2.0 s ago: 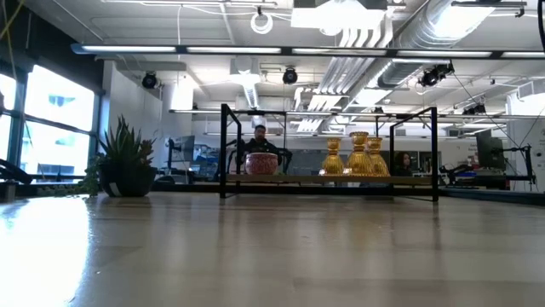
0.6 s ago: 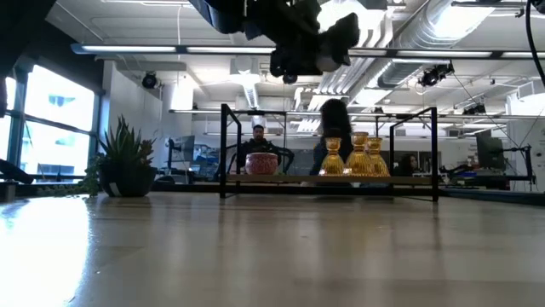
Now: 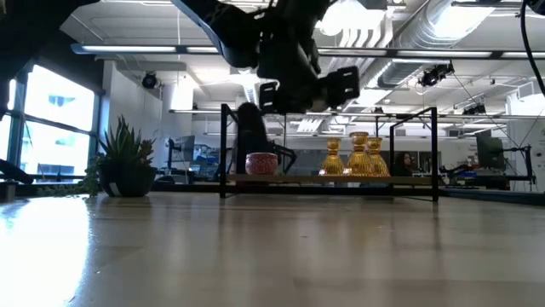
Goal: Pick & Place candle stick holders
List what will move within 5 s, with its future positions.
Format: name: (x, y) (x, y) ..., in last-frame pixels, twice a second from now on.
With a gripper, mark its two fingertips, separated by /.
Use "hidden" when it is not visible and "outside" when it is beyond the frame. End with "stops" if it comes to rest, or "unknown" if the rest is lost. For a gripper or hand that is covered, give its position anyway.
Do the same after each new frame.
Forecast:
blue-gray patterned candle holder: (294, 98) (290, 125) (290, 134) (290, 137) (292, 138) (293, 135) (294, 135) (294, 144) (312, 149) (313, 156) (309, 163)
robot's left gripper: (309, 106)/(336, 101) (300, 134)/(328, 130) (290, 142)/(317, 139) (293, 146)/(319, 144) (292, 147)/(318, 146) (291, 146)/(316, 143) (292, 136)/(319, 134) (294, 131)/(324, 126) (305, 153)/(335, 149) (303, 160)/(333, 156) (303, 168)/(332, 166)

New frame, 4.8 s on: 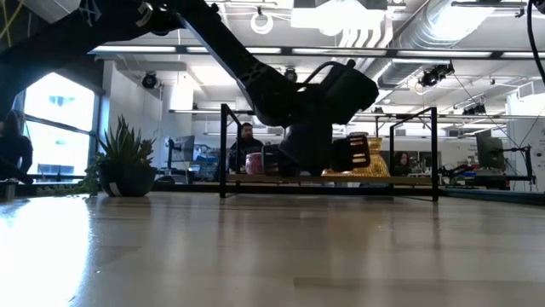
robot's left gripper: (302, 166)/(331, 163) (304, 169)/(332, 167) (303, 169)/(336, 170) (294, 166)/(331, 167) (292, 160)/(327, 161) (303, 131)/(339, 134) (305, 36)/(343, 48) outside outside outside (130, 1)/(130, 0)

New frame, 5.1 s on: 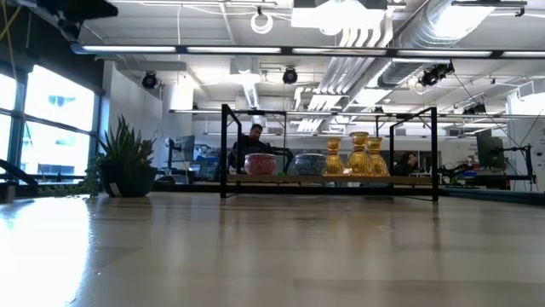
robot's left gripper: (124, 8)/(124, 8) (122, 32)/(122, 32) (130, 69)/(130, 69) (131, 100)/(131, 100) (134, 99)/(134, 99) (134, 100)/(134, 100) (133, 100)/(133, 100) (132, 99)/(132, 99) (88, 60)/(88, 60) outside (100, 61)/(100, 61)
robot's right gripper: outside outside (439, 2)/(439, 2) (422, 38)/(422, 38) (426, 49)/(425, 49) (431, 62)/(431, 62) (440, 57)/(439, 58) stops

